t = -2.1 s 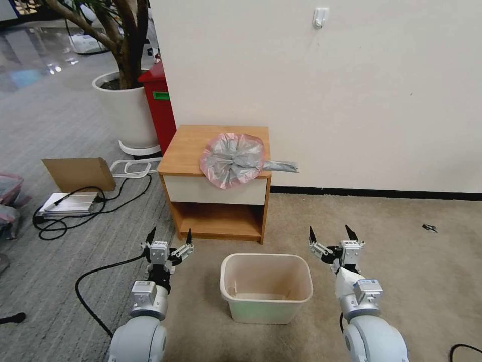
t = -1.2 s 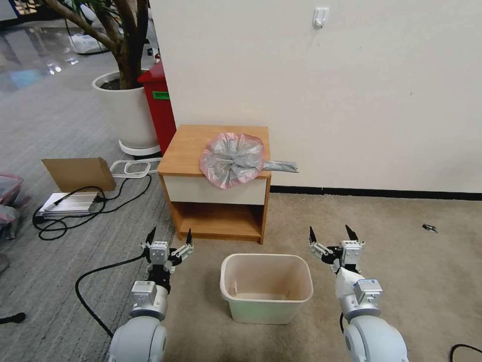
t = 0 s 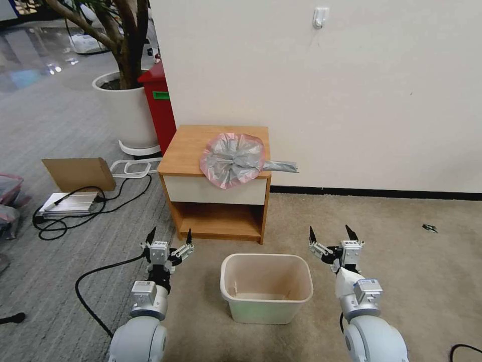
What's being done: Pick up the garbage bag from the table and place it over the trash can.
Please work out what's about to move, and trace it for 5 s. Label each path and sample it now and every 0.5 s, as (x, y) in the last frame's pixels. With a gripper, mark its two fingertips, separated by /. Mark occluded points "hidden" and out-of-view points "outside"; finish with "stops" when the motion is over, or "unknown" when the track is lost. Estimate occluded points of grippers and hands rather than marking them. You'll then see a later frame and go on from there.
gray garbage bag with pink rim: (240, 161) (240, 161) (240, 161) (240, 161) (240, 161) (240, 161) (237, 166) (235, 173) (230, 213) (241, 256) (240, 261)
robot's left gripper: (157, 228)/(191, 229) (132, 228)/(171, 229) (112, 232)/(157, 234) (115, 228)/(158, 231) (109, 236)/(153, 238) (107, 238)/(152, 240) (111, 237)/(156, 239) (112, 236)/(156, 239) (117, 233)/(161, 237) (123, 231)/(166, 235) (126, 232)/(168, 237)
robot's right gripper: (346, 227)/(311, 228) (369, 217)/(330, 216) (372, 225)/(335, 220) (337, 218)/(313, 206) (297, 188)/(291, 168) (284, 175)/(280, 157) (284, 165)/(283, 157) (282, 165)/(282, 165) (277, 198)/(277, 198) (287, 246)/(287, 246) (287, 260)/(287, 260)

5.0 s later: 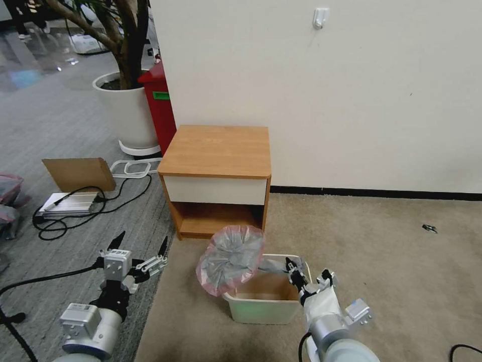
gray garbage bag with pink rim: (240, 261) (246, 261) (247, 262) (247, 262) (247, 262) (247, 263) (247, 267) (251, 267) (250, 269) (249, 274) (246, 275)
robot's left gripper: (126, 232)/(168, 237) (135, 230)/(174, 235) (161, 229)/(197, 236) (193, 249)/(226, 256) (208, 243)/(239, 248) (214, 246)/(237, 250) (219, 255)/(234, 258) (213, 250)/(239, 256) (212, 258)/(235, 263) (220, 265)/(233, 267) (225, 264)/(229, 265)
robot's right gripper: (287, 260)/(287, 260) (320, 274)/(310, 260) (348, 281)/(329, 255) (360, 278)/(340, 251) (376, 293)/(355, 266) (382, 297)/(361, 269) (378, 296)/(356, 268) (373, 294)/(351, 267) (371, 293)/(349, 266) (370, 292)/(348, 265) (368, 282)/(345, 257)

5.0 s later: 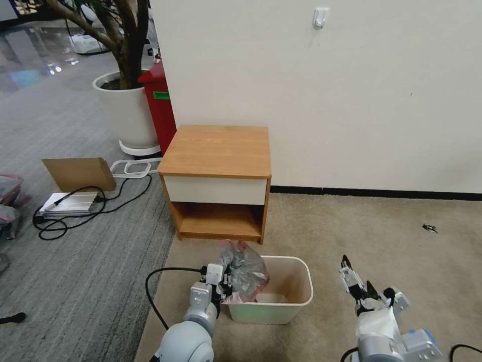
gray garbage bag with pink rim: (246, 275) (247, 265) (240, 256) (241, 256) (244, 255) (254, 252) (258, 251) (260, 250) (259, 248) (255, 245) (245, 237)
pale green trash can: (267, 289) (264, 276) (262, 268) (265, 268) (266, 270) (263, 270) (259, 265) (259, 261) (258, 257) (254, 250) (245, 243)
robot's left gripper: (225, 264)/(229, 265) (227, 250)/(231, 250) (222, 239)/(226, 239) (223, 237)/(227, 238) (224, 243)/(227, 243) (224, 245)/(228, 246) (212, 235)/(215, 235) (218, 233)/(222, 233) (217, 229)/(221, 229) (212, 228)/(215, 228) (203, 228)/(206, 227)
robot's right gripper: (368, 282)/(345, 257) (321, 239)/(291, 235) (277, 236)/(247, 251) (263, 234)/(249, 242) (254, 236)/(254, 236) (294, 211)/(294, 211) (313, 226)/(312, 226) (315, 224)/(315, 224) (317, 238)/(317, 238) (314, 241)/(314, 241) (327, 240)/(311, 235)

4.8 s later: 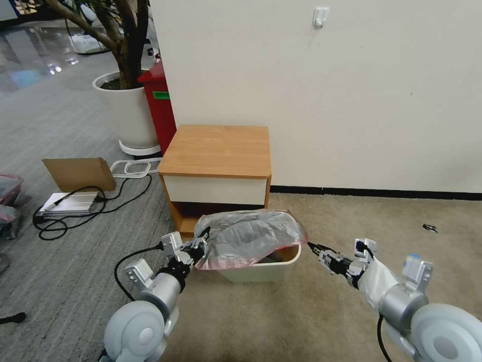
gray garbage bag with pink rim: (249, 239) (240, 234) (237, 227) (240, 223) (242, 222) (245, 220) (248, 219) (250, 219) (253, 219) (248, 219) (245, 216)
pale green trash can: (249, 247) (239, 236) (236, 229) (239, 225) (240, 223) (243, 222) (247, 221) (249, 220) (251, 219) (245, 216) (242, 216)
robot's left gripper: (207, 228)/(210, 227) (195, 223)/(198, 222) (192, 210)/(196, 210) (196, 205)/(200, 204) (194, 204)/(198, 203) (197, 200)/(201, 199) (200, 202)/(204, 202) (204, 207)/(207, 206) (207, 210)/(210, 209) (198, 209)/(201, 208) (197, 211)/(199, 209)
robot's right gripper: (319, 246)/(310, 244) (311, 230)/(291, 221) (271, 243)/(246, 236) (270, 242)/(246, 234) (279, 238)/(256, 231) (278, 238)/(256, 230) (276, 231)/(257, 222) (265, 225)/(261, 223) (259, 226)/(259, 226) (264, 245)/(264, 245) (278, 244)/(277, 244)

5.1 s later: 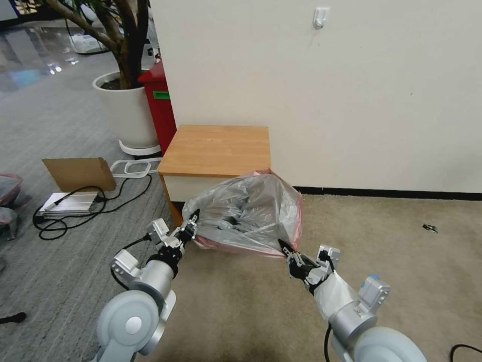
gray garbage bag with pink rim: (245, 215) (235, 215) (240, 223) (244, 222) (249, 221) (253, 220) (252, 220) (249, 219) stops
pale green trash can: (241, 216) (232, 219) (236, 222) (241, 224) (245, 226) (250, 228) (249, 227) (247, 225) (244, 221) stops
robot's left gripper: (196, 212)/(199, 210) (190, 216)/(192, 214) (194, 220)/(196, 219) (199, 220)/(202, 218) (201, 220)/(203, 218) (209, 224)/(211, 222) (209, 220)/(211, 218) (207, 217)/(209, 215) stops
robot's right gripper: (280, 242)/(280, 242) (290, 241)/(279, 240) (310, 200)/(286, 195) (305, 203)/(288, 196) (297, 197)/(292, 195) (301, 190)/(301, 190) (300, 204)/(300, 204) (298, 212)/(298, 212) (297, 206)/(297, 206) (291, 217)/(291, 217) (290, 212)/(290, 212)

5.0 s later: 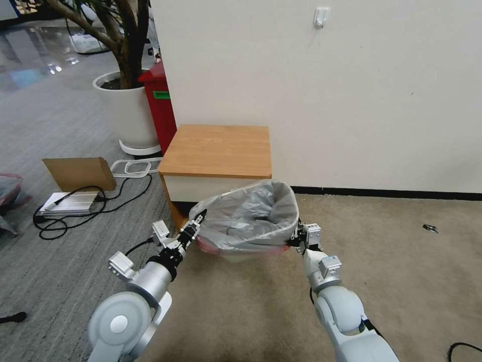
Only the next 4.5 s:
gray garbage bag with pink rim: (247, 217) (251, 214) (248, 217) (245, 217) (243, 216) (242, 220) (244, 232) (246, 238) (256, 241) (262, 243)
pale green trash can: (245, 222) (249, 218) (246, 218) (244, 217) (241, 216) (241, 220) (243, 232) (246, 238) (256, 241) (262, 244)
robot's left gripper: (206, 214)/(208, 212) (208, 214)/(210, 211) (207, 213)/(208, 211) (207, 215)/(208, 212) (198, 212)/(199, 210) (195, 213)/(196, 211) (198, 218)/(200, 217) (205, 216)/(209, 216) (214, 213)/(218, 213) (220, 209)/(224, 210)
robot's right gripper: (290, 212)/(290, 212) (293, 207)/(292, 207) (289, 214)/(289, 214) (296, 208)/(296, 208) (309, 213)/(295, 214) (323, 221)/(297, 218) (337, 190)/(307, 187) (265, 216)/(252, 236) (253, 238)/(253, 239) (244, 236)/(244, 236)

